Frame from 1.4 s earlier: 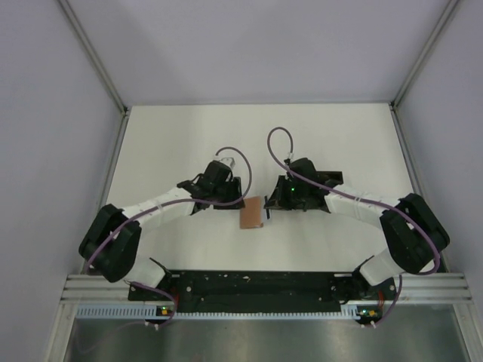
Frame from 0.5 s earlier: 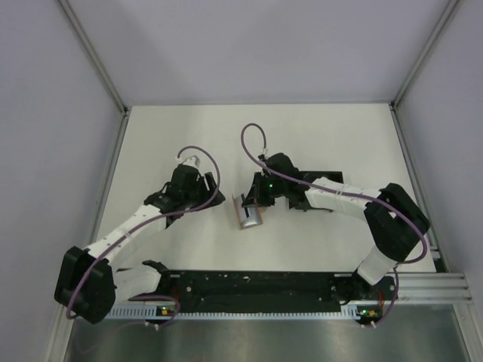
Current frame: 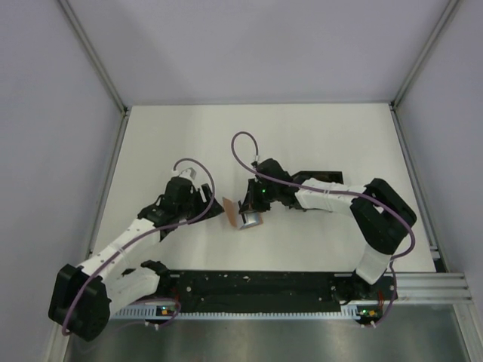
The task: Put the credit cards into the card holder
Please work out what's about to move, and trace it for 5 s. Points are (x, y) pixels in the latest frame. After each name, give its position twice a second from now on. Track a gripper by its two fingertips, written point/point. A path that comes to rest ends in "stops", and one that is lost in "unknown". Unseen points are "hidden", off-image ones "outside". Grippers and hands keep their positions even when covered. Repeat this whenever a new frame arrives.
silver card with black stripe: (243, 212) (244, 206) (246, 201) (251, 200) (258, 204) stops
robot's left gripper: (207, 215)/(222, 209) (218, 217)/(229, 212) (221, 218)/(222, 217) stops
robot's right gripper: (240, 212)/(240, 212) (240, 213)/(240, 213) (239, 211)/(239, 211) (256, 197)/(256, 197) (260, 201)/(260, 201) (261, 205)/(261, 205) (265, 201)/(265, 201) (260, 202)/(260, 202) (261, 206)/(261, 206) (259, 208)/(259, 208) (261, 201)/(261, 201)

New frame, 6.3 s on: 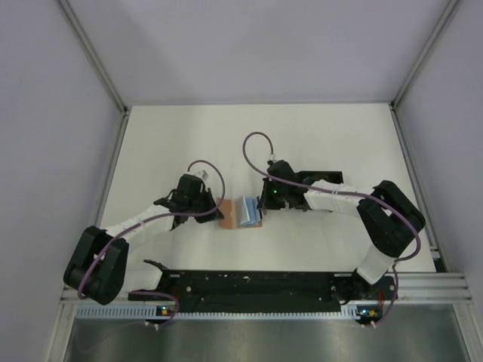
silver card with black stripe: (261, 208) (253, 208) (245, 207) (250, 210) (249, 211) (248, 212) (246, 213) (243, 213) (239, 213) (234, 213) (234, 213)
robot's left gripper: (222, 217)/(222, 217) (224, 219)/(224, 219) (225, 218)/(225, 218) (225, 219)/(225, 219) (225, 218)/(225, 218) (226, 218)/(226, 218) (226, 218)/(226, 218) (226, 218)/(226, 218) (226, 218)/(226, 218) (224, 218)/(225, 218) (211, 218)/(216, 217)
robot's right gripper: (258, 207)/(258, 207) (244, 204)/(244, 204) (244, 205)/(244, 205) (245, 208)/(245, 208) (244, 209)/(244, 209) (240, 210)/(240, 210) (240, 210)/(249, 211) (238, 212)/(246, 213) (233, 213)/(240, 214) (241, 209)/(250, 209) (251, 211)/(256, 211)

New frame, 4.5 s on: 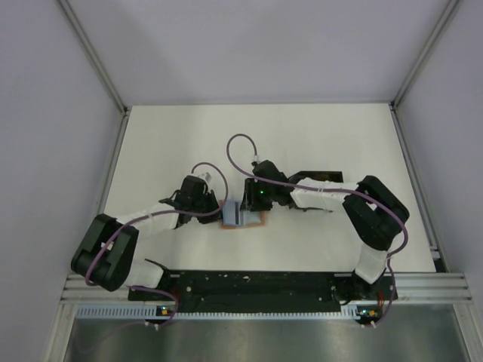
black tray of cards: (316, 191) (316, 191) (316, 191) (316, 191) (316, 191) (316, 191) (317, 190) (317, 189) (320, 192) (322, 198) (322, 200)
robot's left gripper: (224, 218)/(225, 218) (211, 218)/(216, 217) (207, 198)/(216, 196) (219, 198)/(229, 196) (252, 188)/(263, 187) (275, 186)/(285, 185) (281, 193)/(293, 192) (290, 201)/(293, 201) (293, 201)/(293, 201) (291, 204)/(291, 204) (286, 213)/(286, 213)
robot's right gripper: (241, 209)/(250, 209) (251, 211)/(256, 211) (248, 202)/(256, 201) (253, 187)/(262, 187) (299, 178)/(309, 181) (312, 181)/(324, 186) (313, 188)/(326, 194) (310, 186)/(324, 191) (310, 184)/(322, 188) (318, 193)/(335, 196) (319, 201)/(340, 205)

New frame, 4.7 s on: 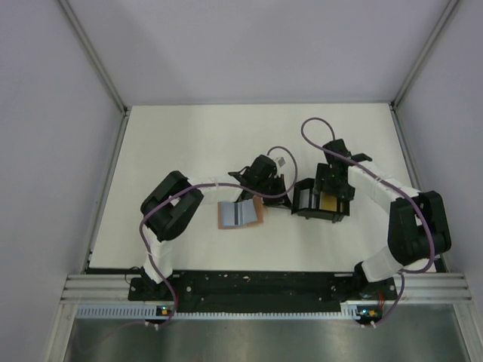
black tray of cards: (321, 199) (323, 201) (315, 198) (318, 193) (318, 192) (318, 192) (318, 192) (318, 191) (321, 187) stops
robot's left gripper: (291, 206)/(291, 206) (286, 214)/(286, 214) (287, 215)/(287, 215) (290, 216)/(293, 216) (282, 180)/(291, 180) (284, 189)/(294, 189) (294, 205)/(298, 205) (288, 208)/(291, 209) (291, 204)/(295, 204) (295, 201)/(298, 201) (293, 200)/(298, 200)
robot's right gripper: (320, 196)/(341, 200) (316, 200)/(338, 204) (302, 191)/(316, 195) (305, 186)/(320, 189) (312, 190)/(330, 195) (310, 193)/(328, 198) (300, 185)/(317, 188) (314, 179)/(332, 181) (315, 187)/(337, 187) (316, 186)/(327, 186) (315, 182)/(334, 182)

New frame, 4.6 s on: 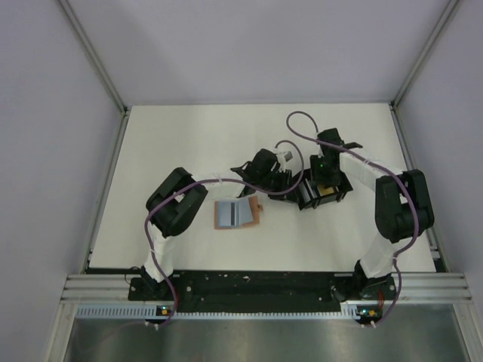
black tray of cards: (322, 187) (321, 186) (321, 186) (320, 185) (318, 185) (317, 185) (316, 184) (318, 185) (319, 183) (313, 178) (313, 178)
robot's left gripper: (294, 201)/(298, 201) (293, 199)/(298, 200) (293, 199)/(299, 199) (295, 200)/(300, 200) (294, 200)/(299, 200) (294, 201)/(298, 201) (291, 201)/(296, 201) (284, 192)/(292, 192) (283, 173)/(291, 173) (282, 182)/(290, 182) (280, 186)/(288, 185)
robot's right gripper: (313, 187)/(324, 187) (317, 183)/(337, 185) (320, 187)/(331, 188) (304, 187)/(314, 189) (301, 189)/(313, 191) (298, 188)/(308, 190) (303, 182)/(315, 184) (315, 180)/(333, 183) (312, 180)/(332, 187) (303, 178)/(320, 182) (321, 162)/(340, 166)

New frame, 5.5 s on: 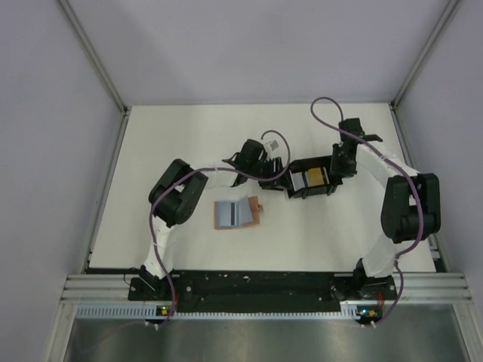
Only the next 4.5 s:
black tray of cards: (313, 177) (313, 173) (307, 172) (303, 174) (303, 175) (303, 180) (300, 186) (301, 186) (302, 185) (307, 185)
robot's left gripper: (284, 189)/(292, 187) (289, 188)/(297, 187) (290, 190)/(297, 188) (289, 191)/(296, 189) (289, 192)/(297, 190) (283, 194)/(292, 194) (276, 201)/(285, 201) (278, 203)/(287, 202) (279, 202)/(288, 202) (283, 199)/(291, 199)
robot's right gripper: (333, 177)/(339, 177) (334, 168)/(335, 167) (327, 165)/(328, 165) (319, 167)/(320, 166) (321, 169)/(321, 169) (325, 176)/(326, 176) (322, 184)/(323, 184) (312, 184)/(327, 183) (309, 172)/(326, 172) (308, 175)/(325, 175)

